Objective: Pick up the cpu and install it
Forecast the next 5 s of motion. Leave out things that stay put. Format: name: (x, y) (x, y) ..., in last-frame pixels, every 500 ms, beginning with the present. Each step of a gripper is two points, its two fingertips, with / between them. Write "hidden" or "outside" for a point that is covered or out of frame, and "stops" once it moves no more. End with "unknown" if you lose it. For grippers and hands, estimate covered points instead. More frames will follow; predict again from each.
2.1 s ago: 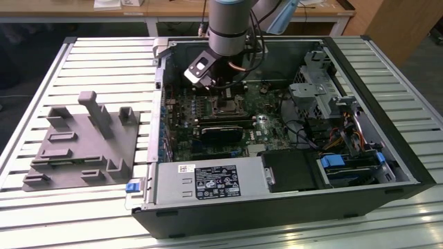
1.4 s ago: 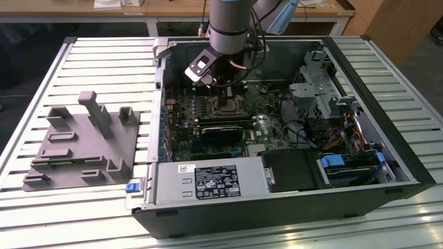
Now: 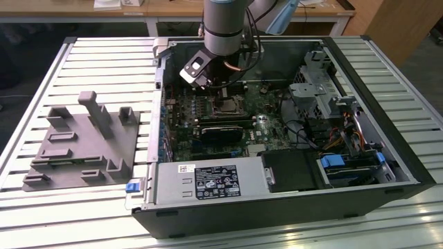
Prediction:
gripper: (219, 107)/(219, 107) (220, 108)/(220, 107) (221, 107)/(221, 107) (223, 107)/(223, 107) (223, 105)/(223, 105) (224, 103)/(224, 103) (225, 103)/(225, 103) stops

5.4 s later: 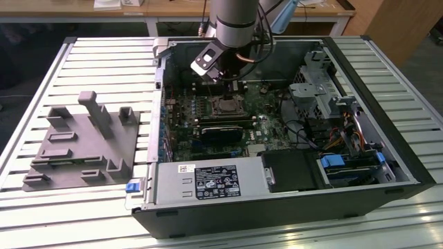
gripper: (228, 101)/(228, 101) (228, 99)/(228, 99) (228, 96)/(228, 96) (229, 93)/(229, 93) (229, 89)/(229, 89) (229, 85)/(229, 85) stops

